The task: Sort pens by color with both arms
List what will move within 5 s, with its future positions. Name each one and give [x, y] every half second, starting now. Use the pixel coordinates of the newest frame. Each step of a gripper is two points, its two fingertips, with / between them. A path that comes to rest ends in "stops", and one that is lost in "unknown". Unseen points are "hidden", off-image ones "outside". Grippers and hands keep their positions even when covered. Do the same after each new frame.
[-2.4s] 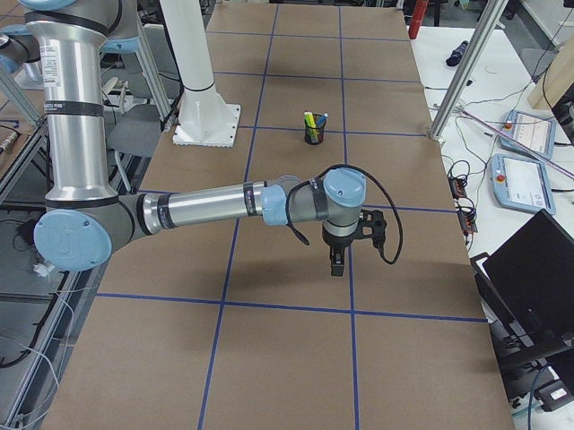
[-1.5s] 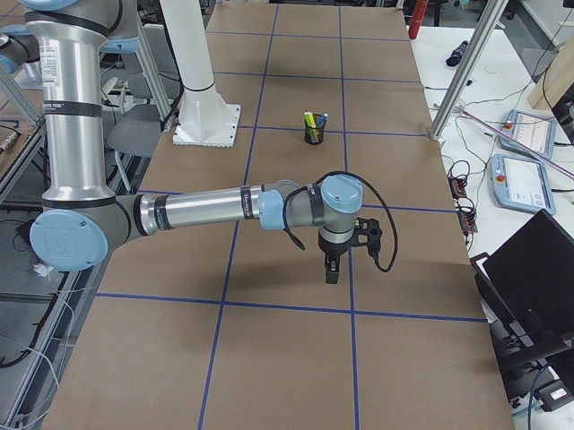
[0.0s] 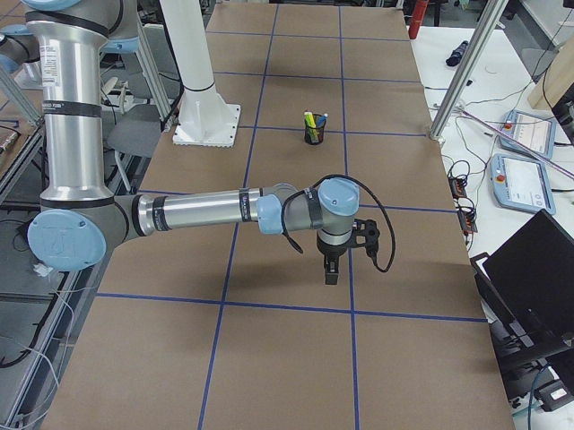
robot's right gripper: [329, 249]/[330, 279] [330, 246]/[332, 275] [332, 242]/[335, 270] [332, 230]/[336, 257] [339, 186]/[342, 211] [340, 137]/[339, 158] [338, 111]/[335, 128] [334, 99]/[332, 114] [328, 105]/[327, 117] [327, 113]/[327, 123] [327, 115]/[328, 122]

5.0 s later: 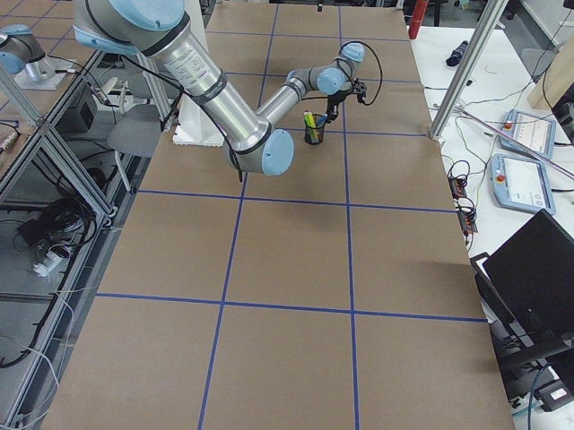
blue marker pen: [318, 126] [318, 126] [319, 125] [321, 124] [335, 122] [351, 119] [367, 119] [393, 132] [387, 135] [382, 138] [378, 143]
robot's right gripper: [327, 115]/[328, 122] [327, 114]/[328, 121] [326, 114]/[326, 120] [327, 115]/[327, 118] [332, 102]/[332, 105] [345, 88]/[346, 91] [370, 106]/[372, 109] [389, 120]/[390, 123] [386, 120]/[386, 123] [376, 128]/[376, 130] [372, 138]/[372, 141]

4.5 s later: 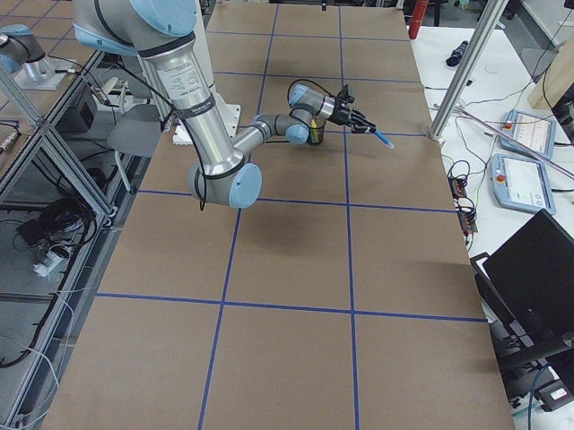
blue marker pen: [382, 138] [378, 143] [375, 147] [371, 152] [367, 156] stops
robot's left gripper: [326, 5]/[325, 10] [326, 4]/[325, 10] [327, 4]/[325, 9] [327, 4]/[325, 9] [328, 5]/[327, 10] [335, 14]/[338, 18] [328, 41]/[336, 46] [309, 67]/[322, 71] [297, 91]/[312, 95] [300, 104]/[316, 106] [306, 107]/[320, 108]
robot's right gripper: [376, 127]/[377, 130] [372, 138]/[373, 140] [367, 141]/[368, 144] [366, 140]/[367, 145] [361, 128]/[364, 142] [359, 132]/[362, 149] [366, 160]/[368, 181] [364, 173]/[362, 197] [359, 175]/[356, 200] [357, 177]/[352, 201] [351, 191]/[347, 215]

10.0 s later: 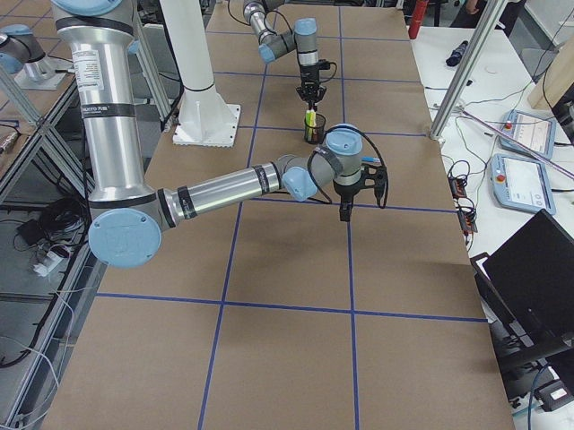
white marker with red cap: [314, 123] [316, 116] [322, 106] [339, 91] [358, 92] [371, 105] [377, 120] [372, 132] [366, 143] stops
robot's left gripper: [311, 111]/[316, 111] [313, 110]/[316, 110] [315, 97]/[318, 97] [329, 76]/[333, 75] [351, 77]/[355, 76] [366, 98]/[369, 98] [369, 116]/[372, 115] [366, 121]/[369, 121] [361, 121]/[371, 120] [359, 113]/[373, 112] [347, 97]/[360, 99]
robot's right gripper: [351, 195]/[347, 219] [351, 195]/[347, 220] [351, 195]/[347, 220] [351, 195]/[347, 220] [352, 195]/[348, 220] [353, 195]/[350, 220] [353, 194]/[350, 219] [353, 194]/[350, 219] [353, 194]/[350, 219] [354, 193]/[351, 217] [354, 180]/[349, 204]

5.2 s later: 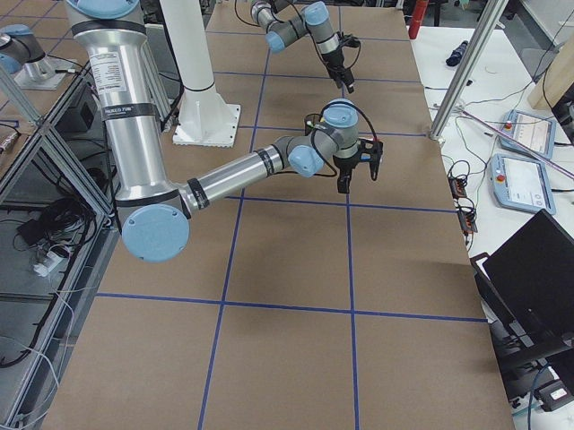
robot's left gripper: [343, 90]/[354, 94] [340, 70]/[348, 76] [340, 58]/[347, 64] [341, 46]/[346, 53] [340, 41]/[345, 47] stops
robot's right gripper: [353, 173]/[347, 196] [335, 139]/[330, 161] [317, 117]/[311, 138] [311, 110]/[302, 129] [313, 112]/[304, 127] [317, 112]/[307, 127] stops

